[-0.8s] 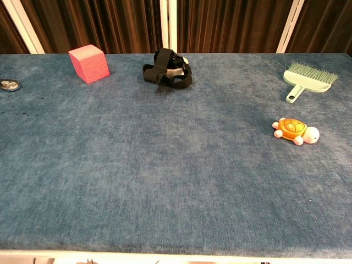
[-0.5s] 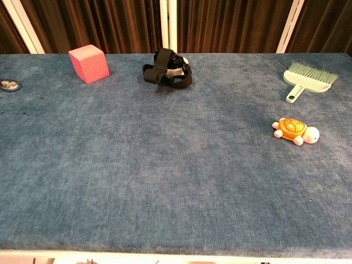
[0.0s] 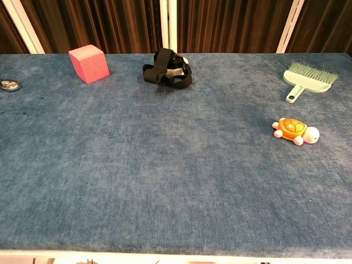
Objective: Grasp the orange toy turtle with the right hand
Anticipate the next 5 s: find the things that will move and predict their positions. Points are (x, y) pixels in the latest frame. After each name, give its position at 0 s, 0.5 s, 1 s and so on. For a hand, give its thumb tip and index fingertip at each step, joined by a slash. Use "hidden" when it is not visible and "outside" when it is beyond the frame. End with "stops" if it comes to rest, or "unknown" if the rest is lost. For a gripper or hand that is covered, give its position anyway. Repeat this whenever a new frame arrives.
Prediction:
orange toy turtle: (295, 131) (295, 131) (295, 131) (295, 132) (293, 125) (293, 118) (297, 132) (296, 137) (294, 135) (296, 139) (295, 137)
right hand: outside (333, 129)/(307, 84) (322, 135)/(296, 94) (309, 139)/(288, 113) (303, 129)/(286, 115) (303, 119)/(287, 109) (309, 141)/(287, 110) (303, 144)/(289, 124) (299, 139)/(290, 124) (303, 144)/(290, 128) (304, 146)/(278, 111)

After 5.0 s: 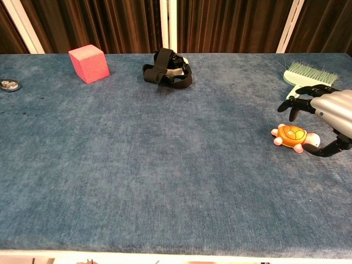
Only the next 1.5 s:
orange toy turtle: (295, 137) (295, 138) (298, 133) (305, 139)
right hand: (304, 146)/(278, 111) (299, 143)/(288, 128) (300, 137)/(291, 122) (319, 148)/(295, 82)

